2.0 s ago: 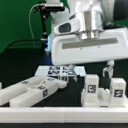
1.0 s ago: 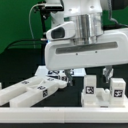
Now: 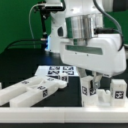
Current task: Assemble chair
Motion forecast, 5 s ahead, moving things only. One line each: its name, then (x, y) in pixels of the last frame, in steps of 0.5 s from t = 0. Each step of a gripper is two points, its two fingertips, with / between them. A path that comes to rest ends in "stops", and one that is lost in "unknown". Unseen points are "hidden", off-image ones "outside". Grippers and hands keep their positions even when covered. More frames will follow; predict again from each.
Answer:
white chair leg: (89, 91) (90, 91) (91, 91) (91, 91) (91, 92) (91, 92) (91, 92) (91, 93) stops
gripper: (86, 84)/(94, 87) (87, 84)/(92, 88) (80, 84)/(100, 88) (79, 86)/(105, 86) (86, 86)/(96, 87) (91, 85)/(94, 89) (88, 84)/(95, 90) (81, 85)/(101, 89) (79, 87)/(104, 88) (86, 87)/(96, 88) (90, 86)/(92, 90)

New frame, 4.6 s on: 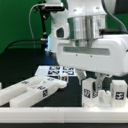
gripper: (86, 86)/(95, 88) (91, 86)/(91, 90) (86, 86)/(95, 90) (79, 85)/(103, 88) (76, 84)/(103, 83) (80, 85)/(98, 84) (84, 85)/(95, 85) (88, 81)/(93, 85) (91, 80)/(93, 86) (85, 81)/(104, 88) (78, 87)/(104, 88)

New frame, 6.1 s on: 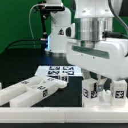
white chair leg: (91, 93) (89, 92) (88, 92) (88, 92) (88, 92) (88, 92) (88, 92) (88, 92) (88, 92) (87, 92) (87, 91)
white chair seat: (104, 100) (102, 100) (101, 100) (101, 100) (101, 100) (101, 100) (101, 100) (101, 100) (101, 100) (101, 100) (100, 99)
gripper: (89, 86)/(97, 89) (94, 85)/(95, 89) (94, 84)/(93, 90) (91, 73)/(93, 81) (88, 70)/(99, 76) (82, 69)/(101, 72) (78, 71)/(103, 70) (74, 72)/(99, 70) (67, 76)/(91, 76) (70, 92)/(93, 93) (74, 100)/(97, 100)

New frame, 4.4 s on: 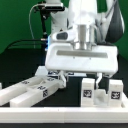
white chair leg: (88, 92) (87, 91) (87, 91) (91, 91) (84, 74) (82, 67) (84, 73) (87, 84) (85, 87) (88, 92) (87, 95)
white chair seat: (101, 100) (100, 99) (100, 99) (103, 99) (97, 80) (95, 69) (96, 69) (96, 74) (95, 76) (97, 81) (98, 83)
gripper: (69, 88)/(92, 90) (74, 99)/(97, 100) (80, 100)/(94, 101) (82, 100)/(83, 100) (75, 88)/(76, 88) (76, 66)/(77, 66) (78, 70)/(79, 70) (80, 74)/(81, 73) (78, 73)/(79, 73) (81, 77)/(82, 77) (80, 84)/(81, 84)

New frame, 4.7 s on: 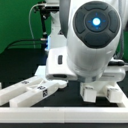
white chair leg: (89, 94) (86, 96) (84, 97) stops
white chair backrest: (33, 90) (33, 90) (33, 90) (33, 90) (33, 90) (33, 90) (33, 90) (33, 90) (33, 90) (36, 90) (33, 86)
gripper: (82, 81)/(83, 81) (79, 84)/(80, 84) (66, 82)/(84, 82) (52, 73)/(77, 70) (35, 84)/(61, 84) (20, 86)/(45, 88) (24, 89)/(44, 91) (24, 96)/(43, 99) (29, 96)/(47, 100) (34, 97)/(47, 100) (34, 96)/(42, 98)

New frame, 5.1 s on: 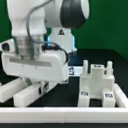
white chair leg: (84, 97) (84, 97) (84, 97) (84, 97) (84, 97) (84, 97) (84, 98) (86, 101) (86, 104) (84, 104) (84, 104)
white chair seat: (97, 83) (97, 83) (97, 83) (97, 83) (97, 83) (97, 83) (97, 84) (98, 87) (98, 89) (96, 89) (95, 89)
white chair backrest: (33, 85) (44, 55) (54, 53) (74, 49) (91, 48) (97, 54) (98, 60) (99, 65) (99, 67) (97, 71) (96, 74)
gripper: (33, 92)/(40, 94) (50, 60)/(60, 60) (60, 57)/(69, 57) (96, 48)/(106, 48) (99, 52)/(109, 52) (104, 57)/(114, 57) (105, 63)/(115, 63) (106, 68)/(116, 68) (108, 70)/(118, 70) (102, 70)/(125, 70) (100, 64)/(125, 65)

